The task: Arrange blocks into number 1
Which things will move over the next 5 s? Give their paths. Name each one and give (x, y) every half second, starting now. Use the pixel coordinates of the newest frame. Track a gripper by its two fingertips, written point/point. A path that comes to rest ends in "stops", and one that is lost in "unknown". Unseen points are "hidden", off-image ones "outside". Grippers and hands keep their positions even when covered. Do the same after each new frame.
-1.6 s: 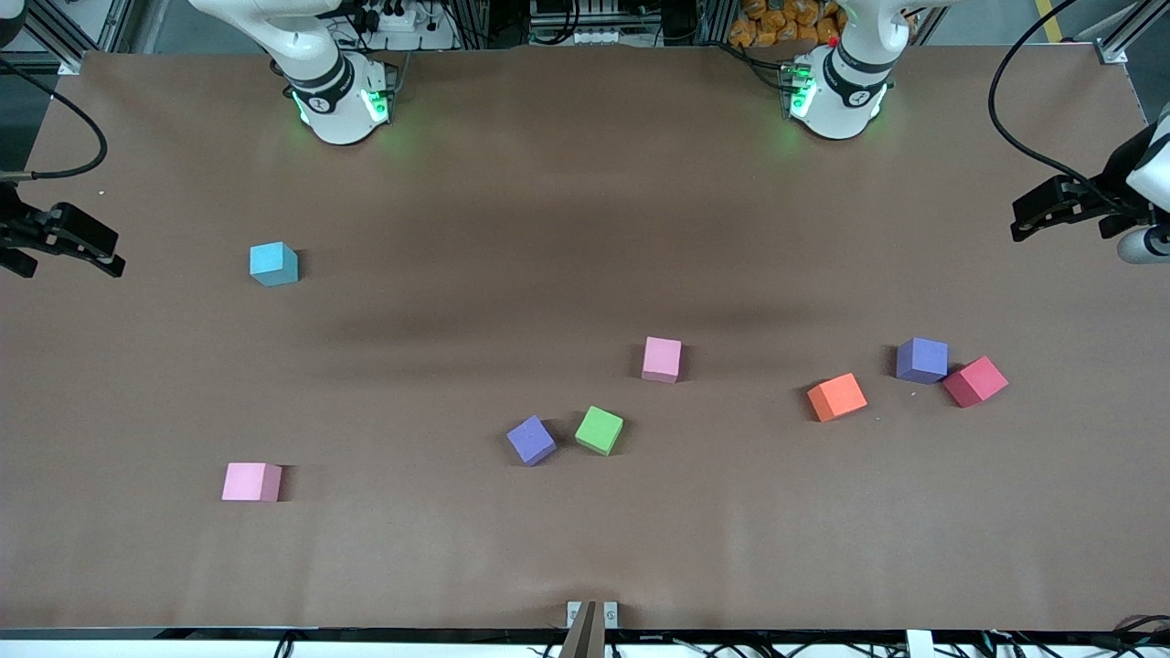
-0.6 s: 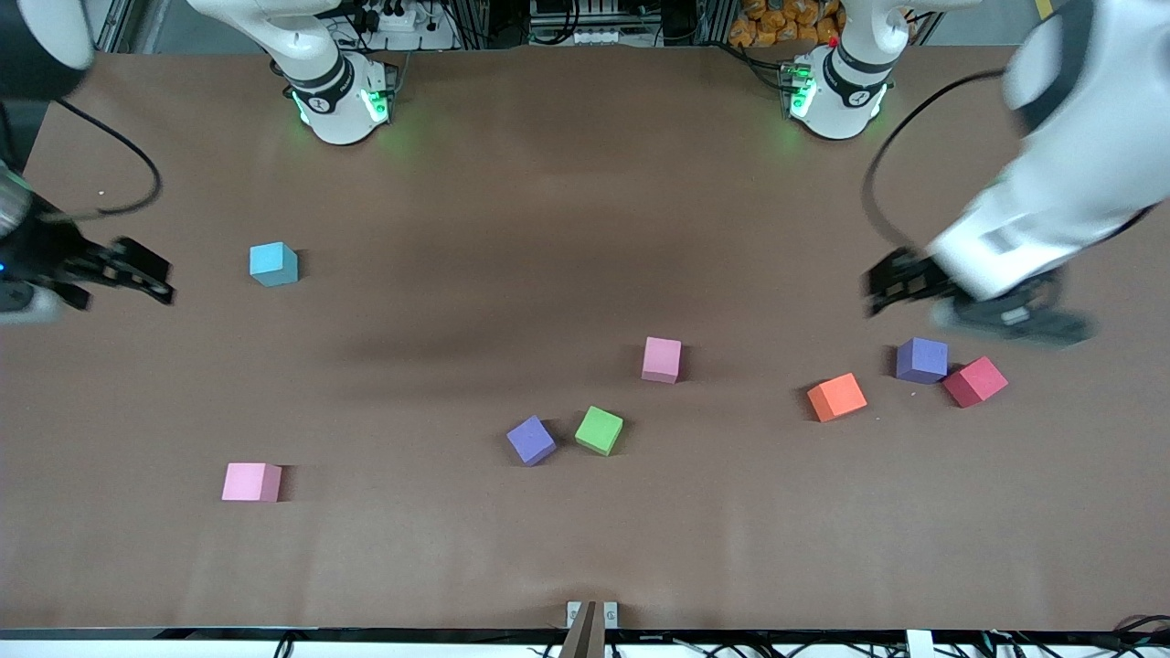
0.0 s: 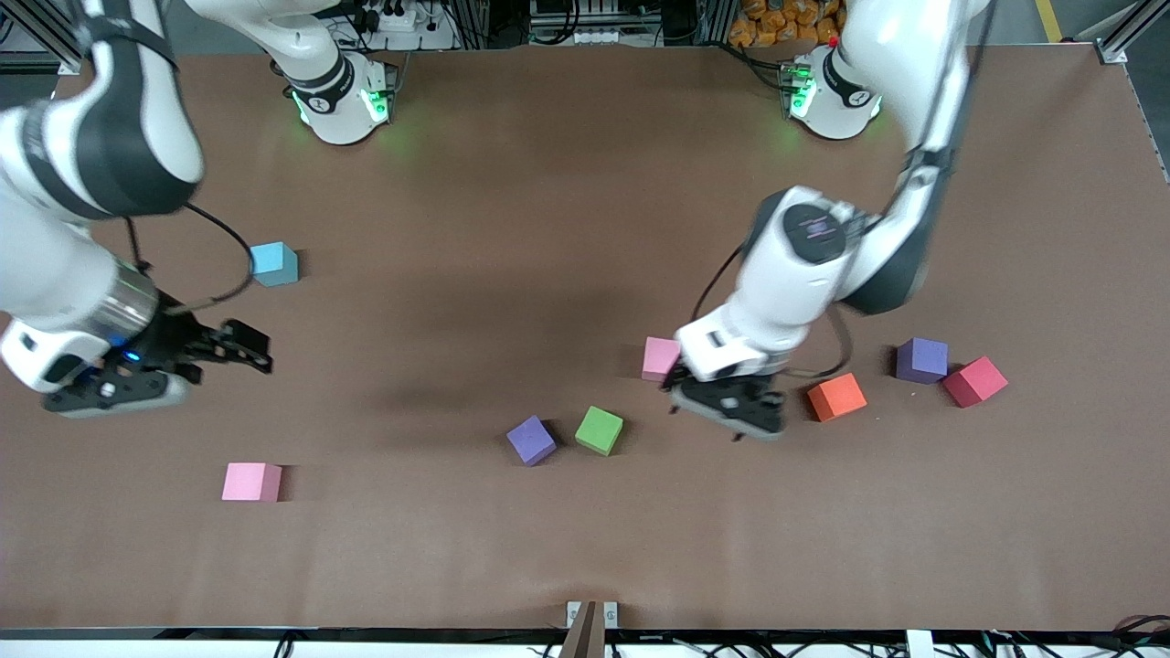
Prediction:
green block: (598, 431) (598, 431) (598, 431) (598, 431) (598, 431) (595, 432) (594, 433) hidden (616, 236) hidden hidden
robot's left gripper: (680, 411)/(739, 435) (606, 420)/(655, 445) (594, 421)/(641, 446) (584, 416)/(628, 441) (583, 416)/(627, 441) (589, 425)/(616, 440) (588, 410)/(616, 422) (623, 348)/(655, 347) (598, 256)/(628, 249) (574, 208)/(601, 203) (576, 194)/(602, 191)
robot's right gripper: (200, 375)/(265, 365) (251, 416)/(314, 404) (287, 435)/(348, 422) (306, 436)/(364, 423) (309, 444)/(367, 431) (310, 448)/(368, 436) (322, 452)/(379, 440) (384, 458)/(439, 443) (444, 449)/(497, 430) (447, 442)/(497, 422) (479, 434)/(526, 412)

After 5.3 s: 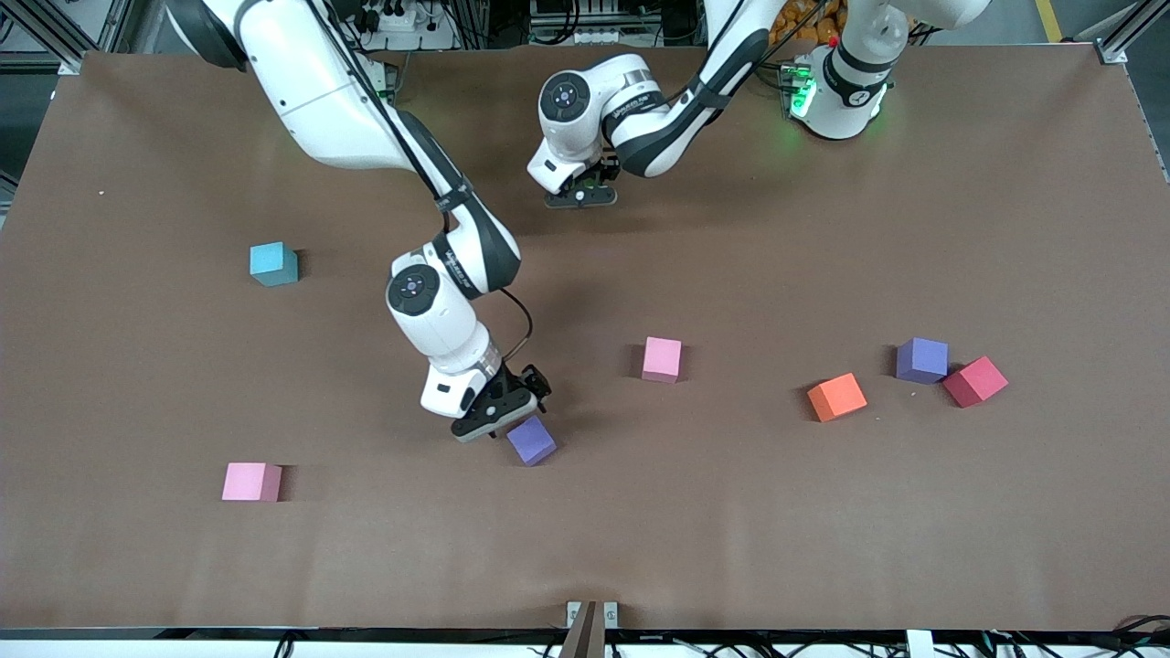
purple block: (530, 440) (533, 442) (534, 442) (534, 442) (534, 444) (516, 439) (500, 375) (513, 296) (554, 241) (576, 212) (586, 202)
robot's left gripper: (570, 184)/(597, 182) (570, 184)/(596, 183) (562, 187)/(605, 185) (553, 201)/(598, 192) (598, 267)/(647, 254) (656, 333)/(707, 325) (653, 371)/(703, 366) (627, 358)/(677, 359) stops
robot's right gripper: (495, 433)/(541, 410) (506, 437)/(552, 413) (488, 452)/(534, 428) (502, 452)/(547, 426) (512, 452)/(551, 429) (505, 449)/(530, 436) (466, 385)/(493, 376) (497, 292)/(523, 288) (543, 237)/(568, 236) (565, 209)/(589, 208) (572, 204)/(596, 202)

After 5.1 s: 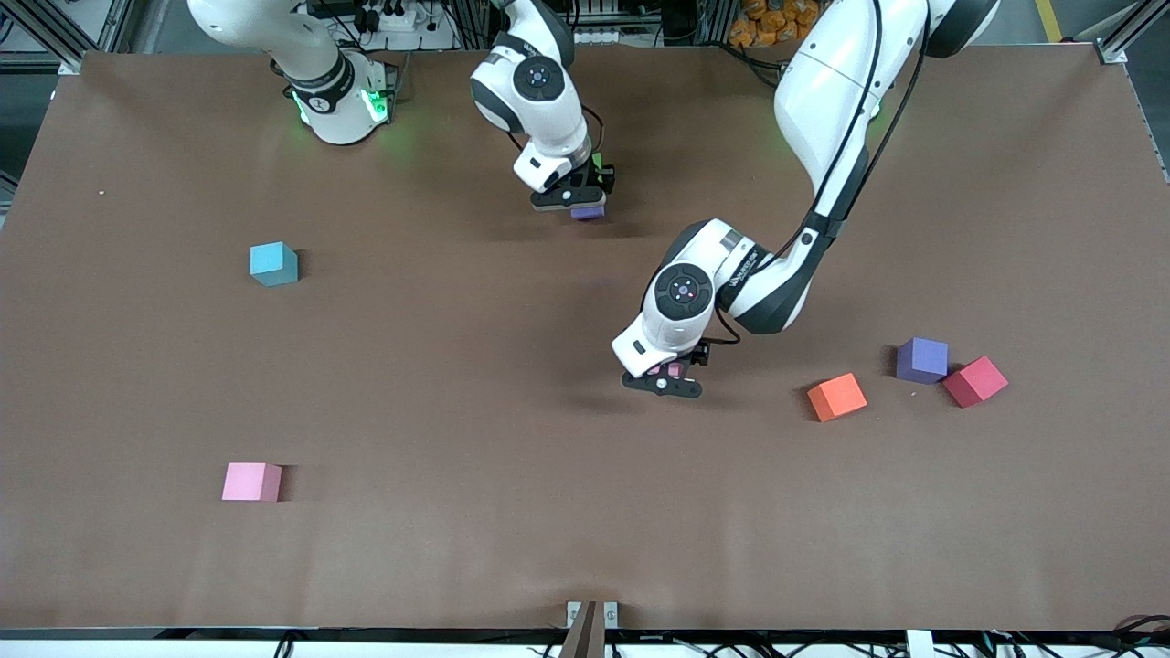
pink block: (667, 364) (665, 354) (662, 344) (652, 326) (620, 287) (602, 264) (597, 255) (592, 247) (588, 238) stops
robot's left gripper: (636, 355)/(684, 362) (637, 355)/(685, 362) (646, 354)/(675, 359) (623, 313)/(654, 312) (584, 264)/(613, 263) (577, 247)/(605, 247) (576, 243)/(603, 243) (573, 238)/(599, 239) (570, 229)/(597, 230) stops
robot's right gripper: (573, 201)/(597, 199) (570, 198)/(601, 196) (563, 200)/(607, 197) (489, 238)/(537, 237) (384, 292)/(433, 299) (270, 365)/(319, 381) (204, 433)/(256, 447) (184, 457)/(236, 463) (200, 465)/(251, 470) (219, 477)/(268, 480) (219, 481)/(267, 484)

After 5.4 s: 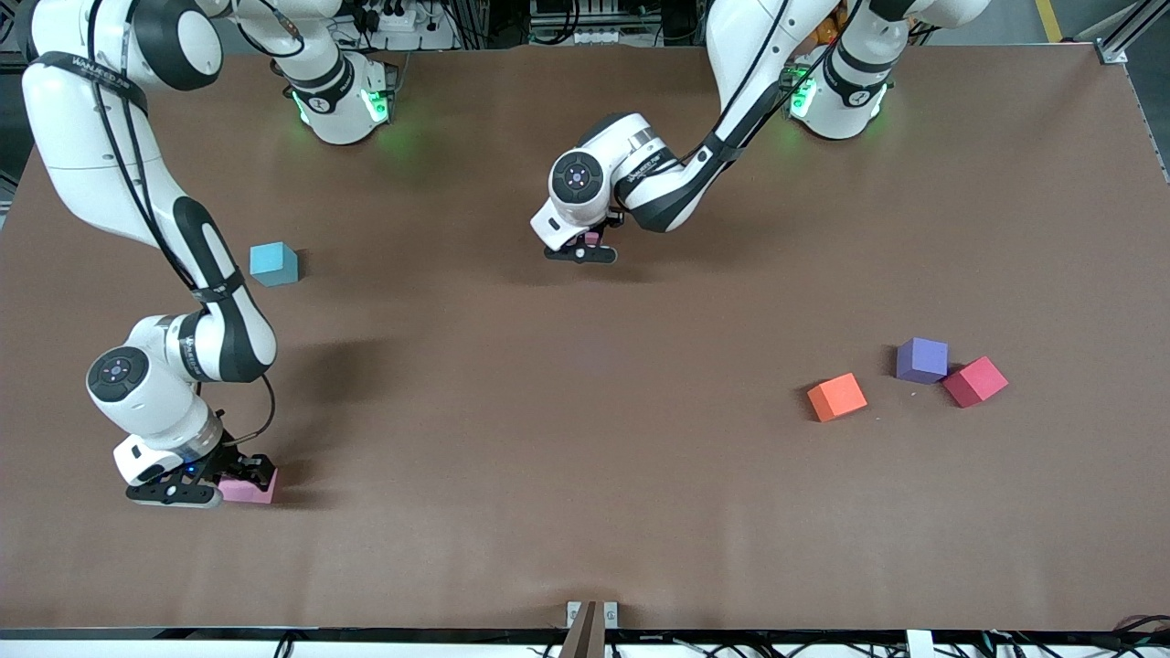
pink block: (249, 484) (246, 487) (256, 475) (316, 437) (415, 382) (510, 329) (572, 287) (592, 269) hidden hidden hidden
robot's left gripper: (572, 222)/(598, 224) (572, 222)/(600, 223) (566, 229)/(610, 230) (601, 275)/(652, 269) (747, 355)/(798, 339) (840, 380)/(889, 360) (839, 402)/(884, 379) (828, 416)/(871, 394) (819, 419)/(862, 399) (820, 419)/(851, 405) (796, 418)/(826, 408)
robot's right gripper: (224, 485)/(263, 487) (228, 492)/(261, 494) (228, 475)/(262, 479) (305, 430)/(338, 435) (404, 378)/(438, 377) (491, 328)/(525, 326) (554, 293)/(586, 291) (574, 274)/(604, 271) (578, 256)/(608, 253) (576, 253)/(605, 251) (570, 251)/(616, 248)

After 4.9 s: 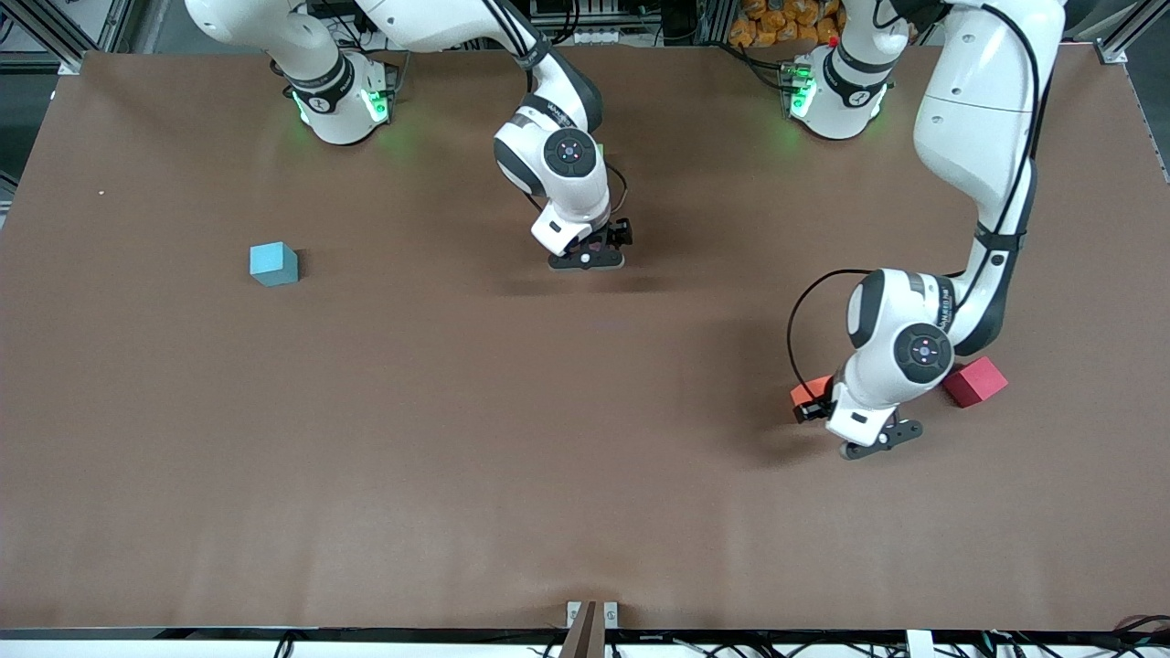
orange block: (819, 398) hidden hidden hidden hidden (611, 292) (604, 287) (602, 285) stops
robot's left gripper: (806, 418)/(835, 407) (748, 411)/(779, 406) (675, 367)/(707, 363) (611, 322)/(644, 319) (593, 302)/(624, 299) (585, 297)/(615, 295) (578, 295)/(608, 293) stops
robot's right gripper: (571, 250)/(614, 247) (551, 256)/(600, 255) (482, 273)/(536, 271) (370, 306)/(427, 309) (238, 314)/(303, 319) (111, 298)/(185, 298) (65, 280)/(142, 282) (53, 263)/(130, 268) (58, 260)/(135, 264) stops

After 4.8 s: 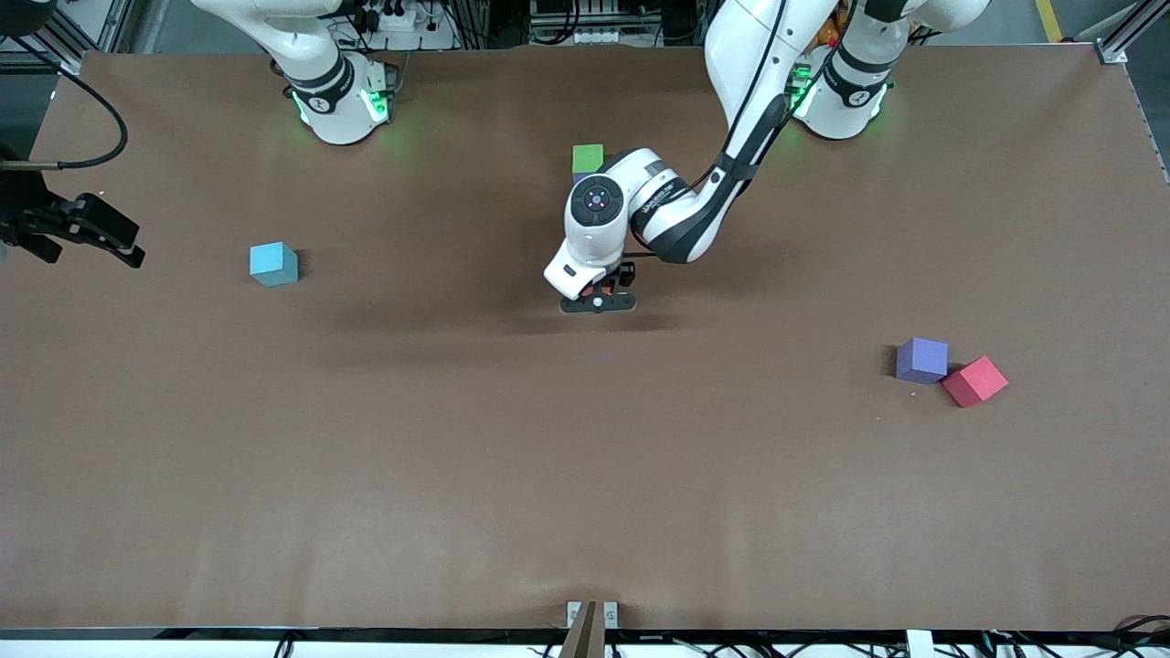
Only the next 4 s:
robot's left gripper: (577, 291)/(607, 289) (568, 303)/(615, 299) (623, 357)/(677, 343) (806, 368)/(859, 343) (965, 314)/(1026, 292) (1048, 252)/(1121, 244) (1010, 229)/(1086, 227) (987, 228)/(1063, 226) (979, 226)/(1055, 225)
robot's right gripper: (62, 256)/(138, 261) (62, 256)/(139, 260) (62, 256)/(138, 261) (54, 255)/(131, 260) (45, 251)/(123, 259) (41, 251)/(120, 259) stops

